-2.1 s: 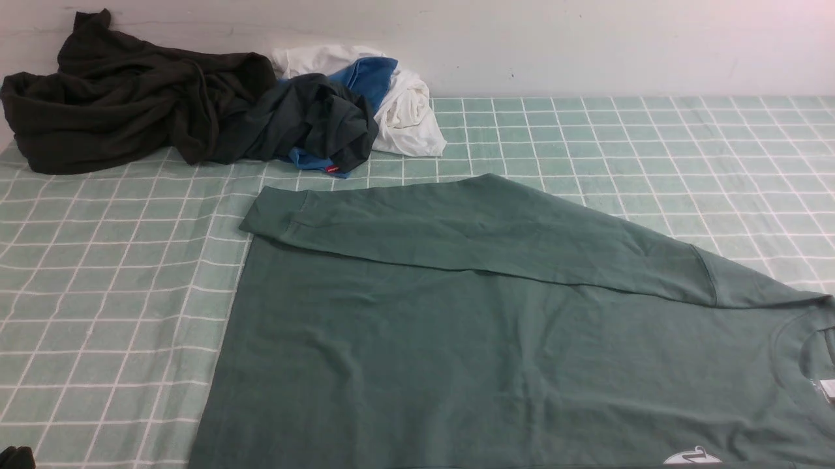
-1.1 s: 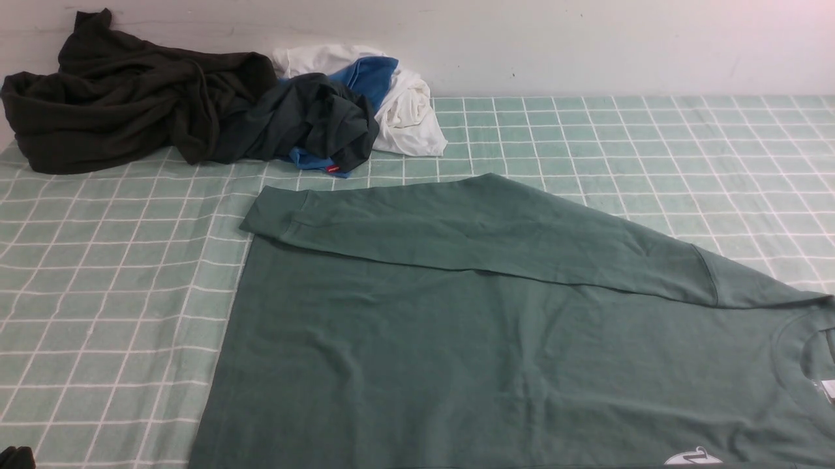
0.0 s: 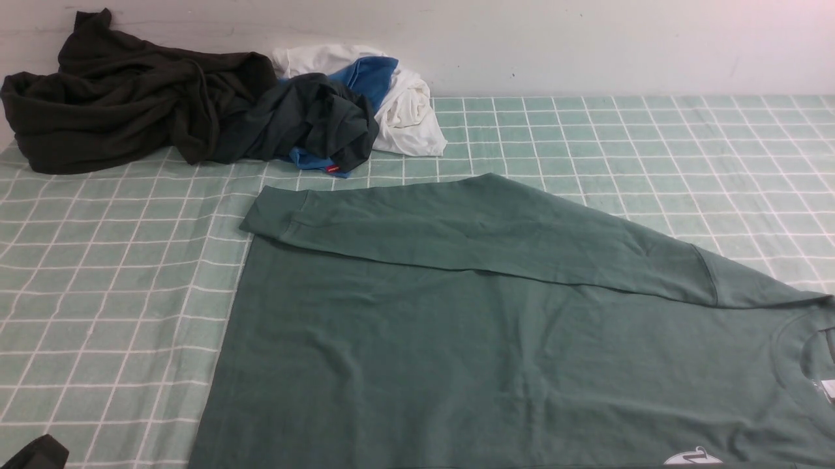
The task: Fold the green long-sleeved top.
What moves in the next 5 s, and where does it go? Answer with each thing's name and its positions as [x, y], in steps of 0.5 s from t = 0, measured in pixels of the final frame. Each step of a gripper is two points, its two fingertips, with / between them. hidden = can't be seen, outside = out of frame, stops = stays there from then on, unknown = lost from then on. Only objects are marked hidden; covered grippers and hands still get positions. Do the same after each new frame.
robot's left gripper: [58, 451]/[58, 451] [72, 440]/[72, 440] [37, 412]/[37, 412] [209, 461]/outside outside [291, 307]/[293, 308] [336, 257]/[350, 271] [242, 199]/[278, 204] [260, 217]/[268, 218] [282, 170]/[283, 170] [280, 221]/[282, 222]
robot's right gripper: outside outside outside outside [745, 458]/[745, 458] [762, 393]/[762, 393] [787, 380]/[787, 380] [779, 362]/[779, 362] [779, 359]/[779, 359] [776, 352]/[776, 352] [780, 361]/[780, 361]

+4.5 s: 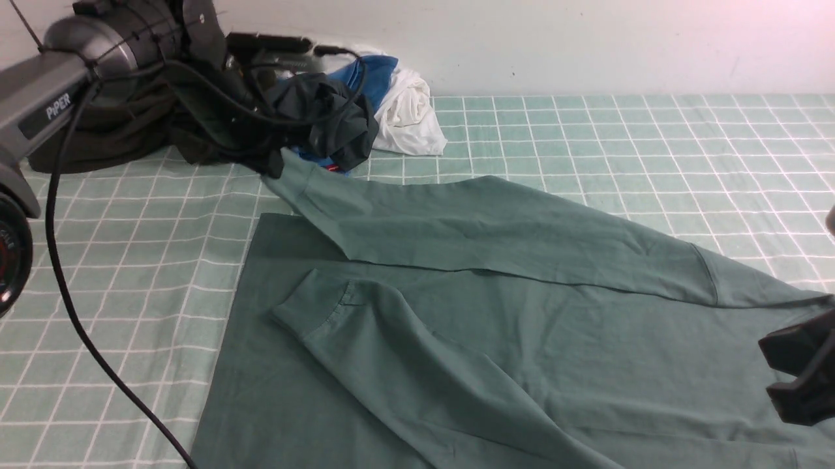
robot's left gripper: [282, 170]/[283, 170] [280, 221]/[282, 222] [213, 448]/[254, 467] outside outside outside outside outside outside outside outside
robot's right gripper: [776, 352]/[776, 352] [780, 361]/[780, 361] [798, 389]/[798, 389] [765, 437]/[765, 437] [764, 437]/[764, 437] [763, 438]/[763, 438] [761, 438]/[761, 438] [761, 440]/[761, 440] outside outside outside

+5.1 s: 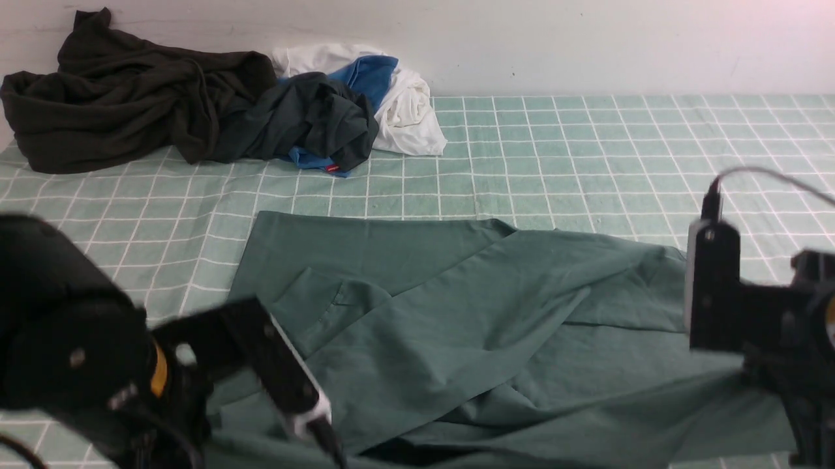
green long-sleeved top: [502, 350] [513, 299] [521, 285] [523, 290] [523, 290] [524, 290] [523, 276] [476, 274] [425, 296] stops
robot's left gripper: [178, 449]/[179, 451] [250, 173]/[251, 175] [250, 179]/[275, 197] [277, 174]/[288, 179] [246, 335]/[246, 335] [215, 285]/[215, 285] [134, 162]/[134, 162] [45, 92]/[45, 92] [6, 222]/[6, 222] [52, 337]/[52, 337] [55, 336]/[55, 336]
robot's right gripper: [758, 382]/[758, 379] [704, 185]/[705, 183] [731, 191]/[763, 176] [821, 251]/outside outside [824, 345]/outside outside [418, 143]/[421, 141] [273, 229]/[306, 205] [383, 268]/[409, 249] [357, 279]/[383, 262]

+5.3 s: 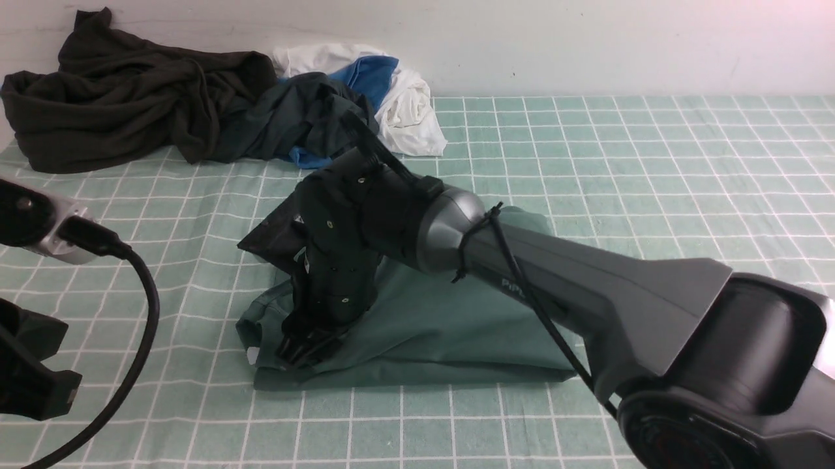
robot's left gripper: [51, 336]/[51, 336] outside outside outside outside outside outside outside outside outside [3, 420]/[3, 420]
robot's right gripper: [311, 360]/[333, 333] [378, 186]/[406, 164] [632, 190]/[644, 179] [772, 251]/[772, 251] [759, 261]/[759, 261] outside outside outside stops

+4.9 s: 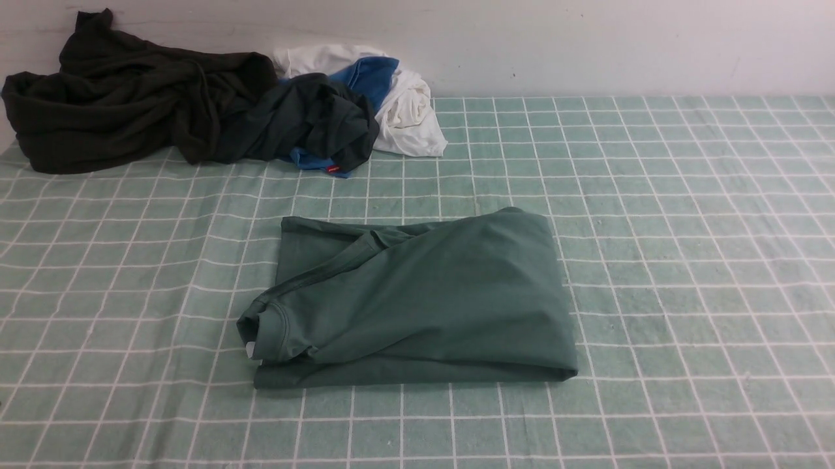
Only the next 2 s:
robot's left gripper: outside [20, 462]/[20, 462] stops

